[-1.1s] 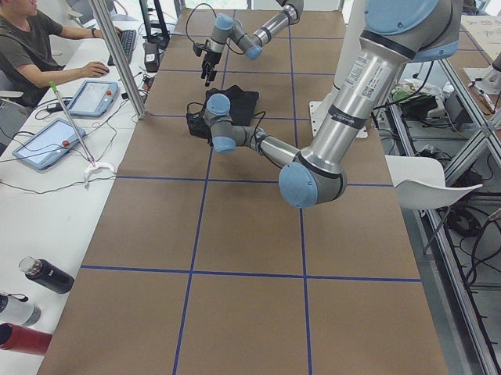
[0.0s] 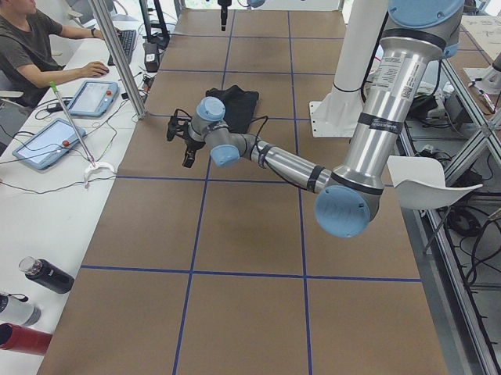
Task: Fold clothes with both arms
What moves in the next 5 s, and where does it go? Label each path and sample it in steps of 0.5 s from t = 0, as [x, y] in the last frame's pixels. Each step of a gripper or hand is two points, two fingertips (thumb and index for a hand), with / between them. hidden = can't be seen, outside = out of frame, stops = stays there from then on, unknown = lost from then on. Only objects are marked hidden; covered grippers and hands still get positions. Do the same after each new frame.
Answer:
robot's left gripper: [185, 164]/[189, 145] [176, 191]/[181, 171] [164, 214]/[173, 192] [163, 231]/[172, 208] [165, 248]/[177, 226] [165, 258]/[180, 236] [170, 259]/[186, 236] [211, 266]/[222, 239] [224, 260]/[234, 234] [229, 269]/[237, 243] [229, 270]/[237, 243]
robot's right gripper: [226, 30]/[226, 22] [232, 17]/[233, 9] [234, 10]/[235, 2] [245, 7]/outside [251, 5]/outside [252, 5]/outside [253, 4]/outside [255, 5]/[257, 0] [256, 6]/[258, 1] stops

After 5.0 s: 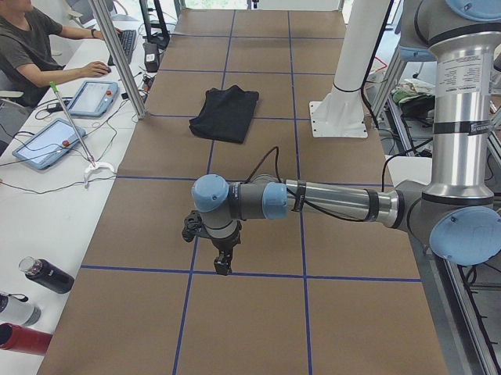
human hand on the right: [117, 35]/[122, 33] [117, 35]/[122, 33] [117, 35]/[122, 33] [117, 35]/[122, 33] [117, 35]/[122, 33] [117, 35]/[122, 33] outside outside outside outside [114, 5]/[121, 1]

